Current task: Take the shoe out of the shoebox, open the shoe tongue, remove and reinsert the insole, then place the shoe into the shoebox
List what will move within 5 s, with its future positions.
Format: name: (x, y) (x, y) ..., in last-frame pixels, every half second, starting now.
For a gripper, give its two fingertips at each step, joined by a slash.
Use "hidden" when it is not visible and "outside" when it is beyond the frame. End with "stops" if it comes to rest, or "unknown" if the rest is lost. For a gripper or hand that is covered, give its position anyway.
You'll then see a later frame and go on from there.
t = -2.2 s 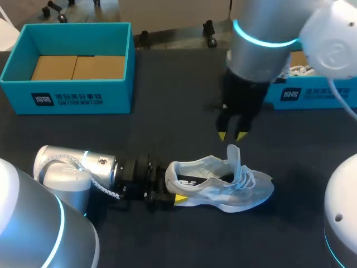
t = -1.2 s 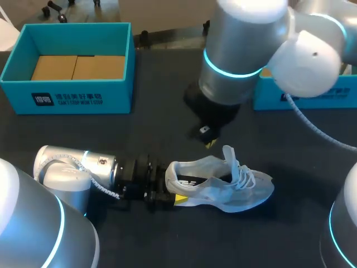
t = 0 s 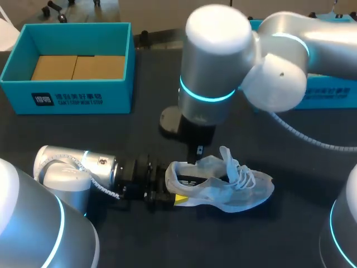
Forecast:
robot's right gripper: (192, 160)/(192, 160) (190, 169)/(190, 169) (194, 175)/(194, 175) (198, 180)/(198, 180) (204, 186)/(204, 186) (210, 185)/(210, 185) (212, 185)/(213, 182) (212, 187)/(214, 180) (210, 193)/(212, 184) (205, 199)/(207, 193) (205, 198)/(205, 196)

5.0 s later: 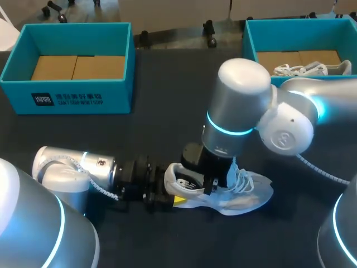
robot's right gripper: (205, 198)/(205, 196) (204, 190)/(205, 189) (209, 186)/(209, 185) (210, 183)/(211, 182) (210, 186)/(212, 176) (204, 178)/(205, 169) (190, 178)/(192, 172) (189, 177)/(189, 177) (192, 177)/(196, 171) (196, 186)/(201, 178) (197, 182)/(202, 173)

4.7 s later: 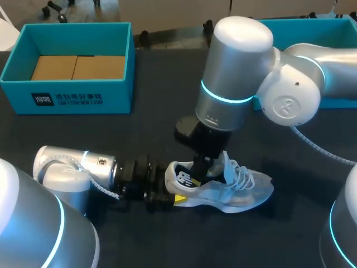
robot's right gripper: (197, 184)/(202, 176) (198, 181)/(203, 172) (201, 184)/(205, 175) (203, 182)/(203, 181) (203, 179)/(203, 179) (207, 180)/(209, 174) (199, 177)/(201, 170) (195, 171)/(198, 165) (195, 172)/(200, 167) (190, 176)/(195, 172) (192, 177)/(192, 177)

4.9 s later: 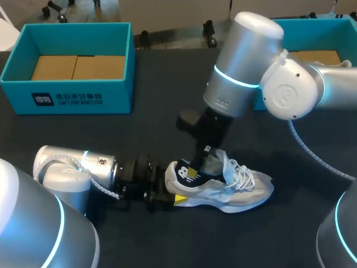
black insole: (216, 183) (214, 180) (212, 178) (210, 177) (208, 178) (208, 176) (206, 176) stops
robot's right gripper: (191, 176)/(191, 176) (192, 173)/(192, 172) (188, 169)/(188, 168) (184, 168)/(184, 167) (187, 170)/(187, 169) (187, 169)/(187, 168) (185, 168)/(184, 167) (188, 170)/(184, 162) (195, 167)/(191, 159) (196, 168)/(192, 160) (193, 172)/(191, 165)

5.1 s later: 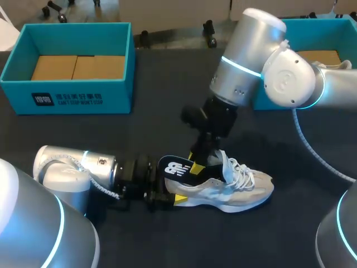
black insole: (204, 176) (201, 172) (198, 169) (196, 166) (185, 152) (191, 121) (200, 122) (208, 114) (216, 100) (221, 80) (226, 78)
robot's right gripper: (193, 173)/(191, 167) (193, 176)/(191, 171) (187, 168)/(186, 167) (185, 161)/(184, 161) (174, 144)/(174, 143) (182, 117)/(181, 116) (193, 119)/(193, 118) (201, 94)/(201, 93) (205, 85)/(205, 84) (215, 68)/(215, 68) (220, 65)/(220, 65)

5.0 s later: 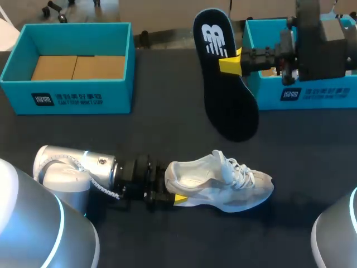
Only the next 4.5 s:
black insole: (226, 78) (242, 85) (244, 91) (247, 95) stops
robot's left gripper: (188, 175)/(187, 198) (188, 175)/(187, 198) (188, 175)/(187, 198) (188, 175)/(187, 197) (187, 170)/(184, 196) (181, 167)/(175, 194) (178, 163)/(176, 191) (178, 160)/(176, 188) (178, 156)/(177, 182) (180, 157)/(175, 183)
robot's right gripper: (220, 65)/(220, 65) (238, 73)/(238, 72) (242, 79)/(242, 79) (243, 81)/(243, 81) stops

